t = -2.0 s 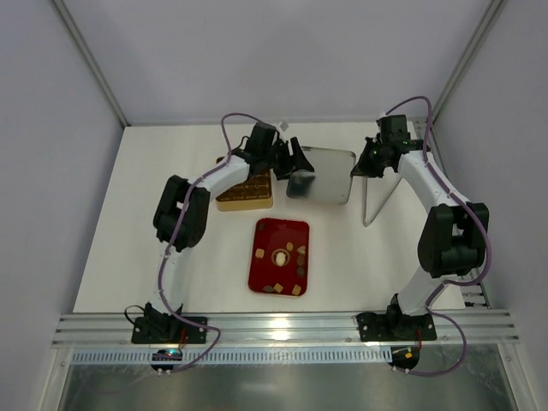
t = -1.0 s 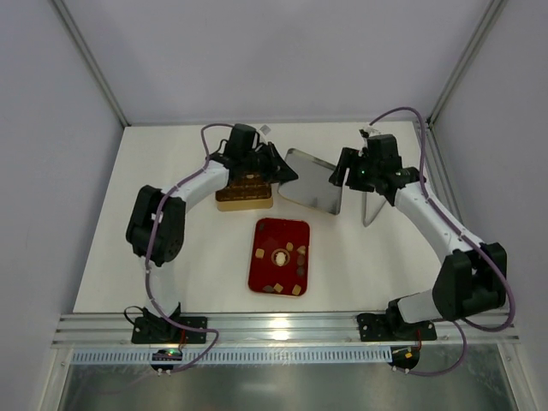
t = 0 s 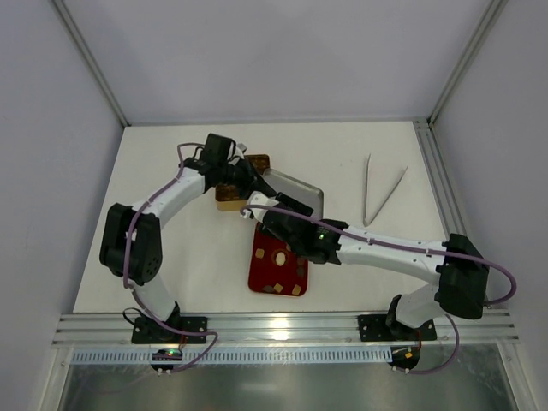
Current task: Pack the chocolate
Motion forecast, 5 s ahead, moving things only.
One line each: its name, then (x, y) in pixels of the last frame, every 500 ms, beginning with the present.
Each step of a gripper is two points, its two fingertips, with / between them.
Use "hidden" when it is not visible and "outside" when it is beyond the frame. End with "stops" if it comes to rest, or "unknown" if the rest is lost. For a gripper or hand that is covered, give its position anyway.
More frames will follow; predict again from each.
yellow bear-print tin lid: (289, 195) (287, 196) (282, 194) (274, 189) (261, 176) (248, 164) (240, 160) (240, 166) (241, 171) (240, 175) (239, 182)
robot's left gripper: (274, 195)/(275, 194) (272, 195)/(273, 194) (257, 189)/(272, 171) (228, 144)/(240, 124) (206, 144)/(220, 124) (196, 164)/(214, 147) (194, 181)/(213, 164) (200, 184)/(218, 168) (203, 186)/(221, 171) (208, 191)/(226, 177) (211, 193)/(228, 178)
robot's right gripper: (284, 221)/(295, 203) (288, 209)/(288, 208) (283, 203)/(284, 201) (280, 202)/(281, 200) (280, 163)/(281, 162) (250, 157)/(251, 157) (244, 156)/(244, 157) (244, 167)/(245, 167) (245, 171)/(245, 172) (247, 173)/(248, 174) (252, 173)/(254, 176)

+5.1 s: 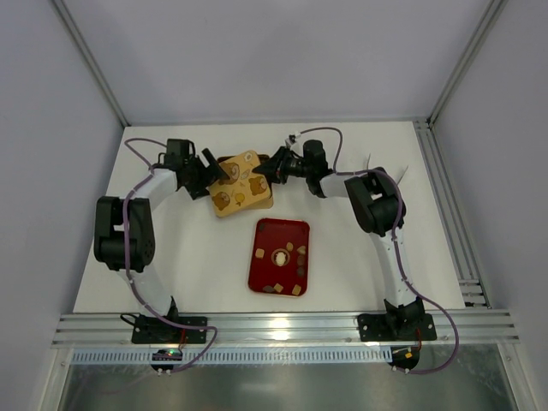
robot's left gripper: (211, 193)/(229, 178) (212, 178)/(230, 163) (215, 174)/(233, 160) (214, 176)/(232, 161) (209, 183)/(229, 169) (212, 199)/(232, 186) (214, 195)/(234, 182) (215, 184)/(235, 171) stops
robot's right gripper: (253, 173)/(254, 176) (256, 176)/(258, 179) (260, 175)/(262, 179) (265, 171)/(268, 176) (266, 170)/(270, 174) (268, 170)/(272, 174) (272, 172)/(279, 178) (273, 168)/(286, 170) (247, 212)/(257, 209) (241, 226)/(250, 223) (240, 220)/(249, 218)

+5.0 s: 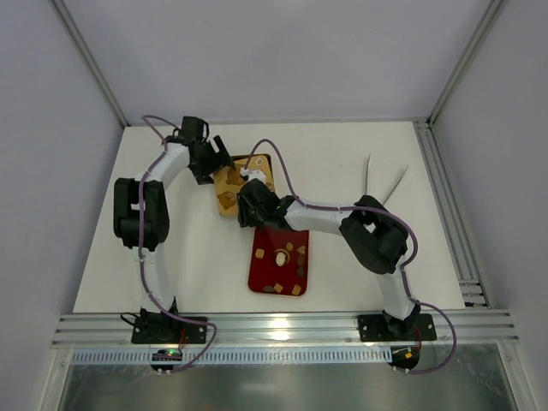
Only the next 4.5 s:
robot's left gripper: (216, 182)/(235, 169) (215, 182)/(236, 169) (215, 183)/(236, 170) (214, 185)/(234, 172) (211, 188)/(231, 176) (212, 188)/(231, 176) (216, 188)/(234, 176) (219, 187)/(235, 176) (211, 190)/(232, 178) (201, 164)/(224, 152)
robot's right gripper: (240, 220)/(249, 218) (234, 212)/(245, 210) (232, 204)/(244, 202) (233, 207)/(247, 206) (256, 170)/(271, 172) (259, 175)/(273, 180) (262, 175)/(272, 179) (265, 180)/(274, 183) (269, 178)/(281, 183) (279, 145)/(295, 150)

